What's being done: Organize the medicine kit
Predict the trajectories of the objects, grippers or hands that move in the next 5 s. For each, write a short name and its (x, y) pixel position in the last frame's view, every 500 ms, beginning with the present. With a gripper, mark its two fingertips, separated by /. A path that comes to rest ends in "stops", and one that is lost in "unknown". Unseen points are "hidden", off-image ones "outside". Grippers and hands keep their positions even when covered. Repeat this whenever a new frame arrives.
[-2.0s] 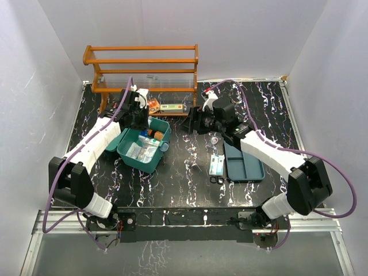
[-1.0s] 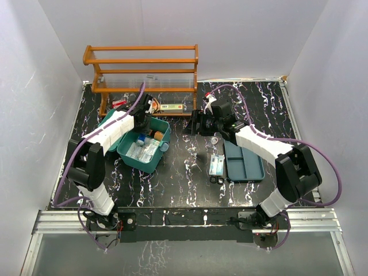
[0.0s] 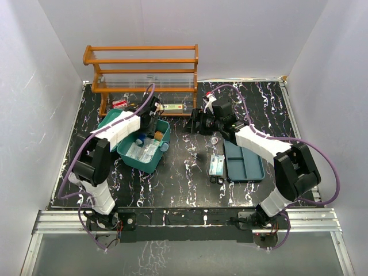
white and blue flat packet: (217, 165) (217, 165) (217, 165) (217, 165) (217, 165) (217, 165) (217, 165) (217, 166) (208, 161) (205, 159) (205, 159)
black-handled scissors: (217, 171) (217, 171) (217, 171) (217, 171) (217, 171) (217, 171) (217, 171) (217, 171) (207, 166) stops
robot's left gripper: (138, 131)/(148, 133) (141, 132)/(145, 133) (138, 137)/(141, 137) (141, 136)/(144, 137) (140, 129)/(145, 130) (136, 120)/(149, 120) (138, 129)/(153, 128) (138, 129)/(153, 129) (137, 132)/(153, 132) (139, 126)/(154, 126) (143, 123)/(158, 124)
robot's right gripper: (183, 130)/(194, 131) (183, 132)/(194, 133) (183, 133)/(194, 134) (184, 132)/(195, 133) (187, 130)/(199, 131) (210, 138)/(223, 141) (214, 157)/(225, 159) (211, 165)/(222, 166) (203, 161)/(210, 161) (200, 156)/(212, 156) (205, 161)/(215, 161)

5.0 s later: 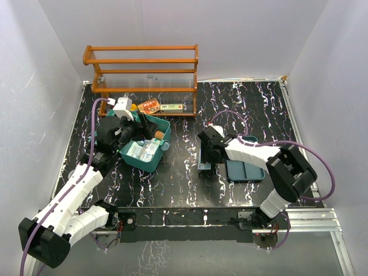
white and blue flat packet: (205, 159) (207, 157) (217, 150) (232, 161) (233, 166) (224, 160) stops
blue divided tray: (243, 159) (243, 159) (243, 159) (243, 159) (242, 158) (236, 156) stops
robot's left gripper: (143, 123)/(158, 124) (144, 122)/(159, 123) (146, 116)/(161, 118) (148, 118)/(163, 119) stops
robot's right gripper: (205, 161)/(215, 162) (207, 161)/(209, 161) (224, 148)/(226, 148) (238, 163)/(240, 163) (237, 170)/(239, 169) (225, 160)/(226, 160) (226, 163)/(227, 163) (225, 163)/(226, 163) (225, 157)/(231, 157) (225, 155)/(227, 155) (223, 161)/(228, 161)

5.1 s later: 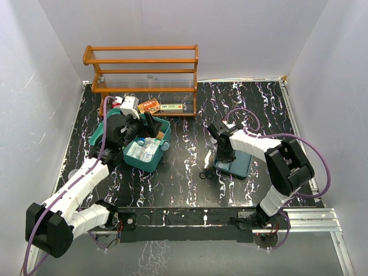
small clear tape roll: (214, 140) (214, 140) (214, 140) (214, 140) (214, 139) (214, 139) (212, 138) (220, 131) (230, 136) (229, 141) (229, 140)
robot's right gripper: (223, 161)/(227, 161) (220, 150)/(230, 152) (212, 137)/(216, 138) (211, 139)/(215, 140) (209, 134)/(216, 134) (210, 135)/(216, 136) (211, 135)/(213, 135) (218, 126)/(220, 126) (232, 134)/(234, 134) (228, 137)/(231, 138) (228, 136)/(233, 137)

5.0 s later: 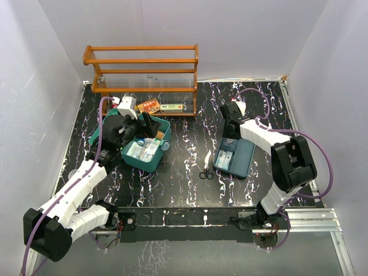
black-handled scissors: (206, 166) (206, 166) (206, 166) (206, 166) (206, 166) (206, 166) (206, 166) (206, 166) (205, 165) (204, 156) (217, 149)
robot's left gripper: (145, 121)/(160, 123) (145, 121)/(161, 123) (145, 121)/(161, 123) (145, 121)/(161, 123) (143, 120)/(158, 121) (138, 122)/(154, 123) (137, 123)/(154, 124) (139, 123)/(155, 124) (141, 121)/(157, 122) (142, 117)/(158, 118) (142, 117)/(158, 117)
robot's right gripper: (228, 136)/(233, 136) (227, 142)/(231, 143) (227, 143)/(232, 143) (220, 136)/(228, 137) (203, 154)/(211, 154) (204, 168)/(210, 167) (203, 169)/(210, 168) (202, 168)/(208, 168) (202, 167)/(207, 167) (202, 159)/(207, 159) (213, 148)/(218, 149)

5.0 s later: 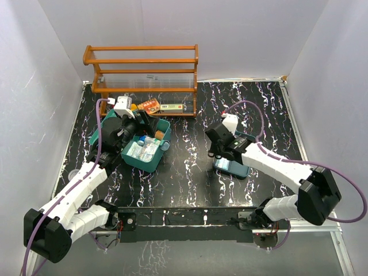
black-handled scissors: (218, 149) (227, 152) (234, 150) (235, 148) (234, 148) (234, 148) (236, 147) stops
robot's right gripper: (215, 147)/(220, 148) (239, 155)/(241, 156) (238, 159)/(243, 161) (231, 151)/(236, 151) (231, 150)/(236, 150) (233, 149)/(236, 149) (236, 143)/(237, 143) (238, 142)/(242, 142) (235, 142)/(239, 144) stops

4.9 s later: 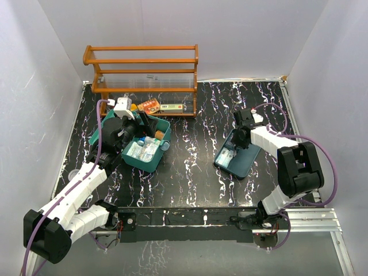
black-handled scissors: (236, 145) (236, 145) (236, 145) (236, 145) (237, 143) (243, 145) (245, 155) (244, 161) stops
robot's left gripper: (141, 119)/(157, 119) (141, 119)/(157, 119) (141, 119)/(157, 119) (140, 119)/(157, 119) (140, 119)/(156, 119) (140, 119)/(156, 119) (140, 119)/(156, 119) (138, 121)/(155, 121) (133, 123)/(154, 124) (132, 126)/(153, 125) (126, 130)/(146, 127)
robot's right gripper: (235, 144)/(238, 145) (238, 141)/(240, 142) (236, 141)/(243, 145) (233, 143)/(238, 146) (236, 144)/(239, 146) (241, 141)/(244, 143) (244, 158)/(248, 160) (243, 154)/(249, 158) (236, 154)/(242, 157) (237, 157)/(239, 157) (240, 156)/(242, 157)

